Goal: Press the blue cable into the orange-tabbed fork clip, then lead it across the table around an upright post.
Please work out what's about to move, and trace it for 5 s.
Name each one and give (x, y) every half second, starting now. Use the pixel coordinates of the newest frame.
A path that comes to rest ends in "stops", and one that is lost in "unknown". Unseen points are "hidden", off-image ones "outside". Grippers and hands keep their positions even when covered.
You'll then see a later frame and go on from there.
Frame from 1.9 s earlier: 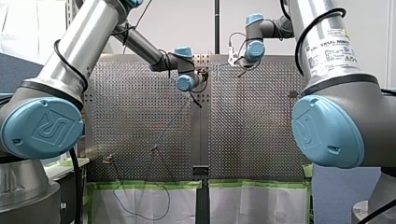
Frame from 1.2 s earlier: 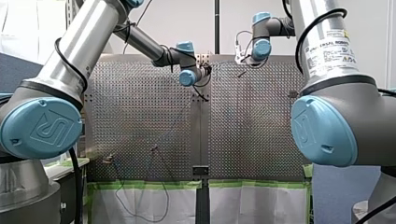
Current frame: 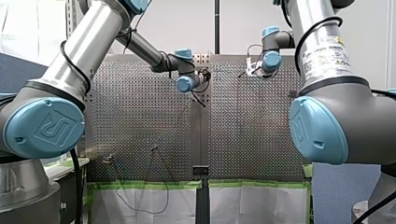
blue cable: (171, 142) (172, 142) (174, 142) (175, 141) (178, 140) (182, 138) (188, 137) (194, 137) (195, 136) (198, 134) (199, 134)
robot's left gripper: (208, 74) (208, 80) (209, 82) (210, 84) (208, 88) (204, 88) (204, 88) (198, 94) stops
robot's right gripper: (266, 72) (265, 86) (264, 97) (264, 101) (265, 107) (265, 119) (266, 123) (267, 133) (274, 146) (279, 162) (281, 169)

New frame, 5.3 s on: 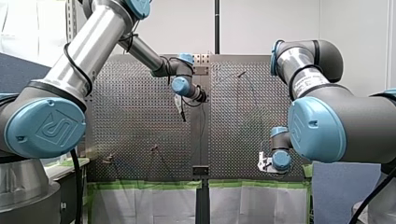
robot's left gripper: (204, 97) (212, 88) (219, 75) (226, 67) (229, 65) (228, 55) (230, 51) (233, 62) (232, 62) (227, 67) (223, 68)

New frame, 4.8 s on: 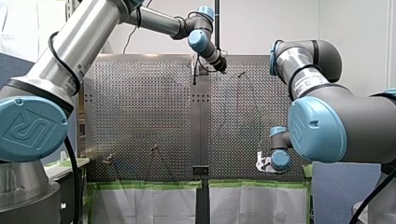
robot's left gripper: (225, 67) (220, 68) (218, 68) (213, 70) (203, 60) (191, 51) (180, 46) (178, 70) (172, 96) (162, 112) (152, 120)

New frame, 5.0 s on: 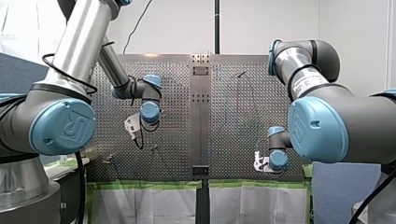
robot's left gripper: (152, 120) (137, 126) (126, 140) (116, 161) (124, 175) (137, 169) (137, 162) (136, 157) (125, 160) stops

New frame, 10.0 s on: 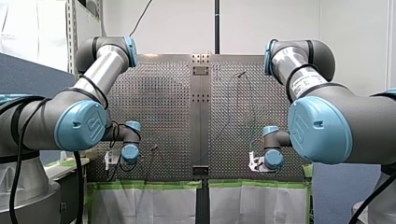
robot's left gripper: (132, 159) (133, 157) (135, 155) (138, 158) (139, 157) (140, 157) (145, 153) (145, 153) (144, 155) (145, 154) (144, 150)

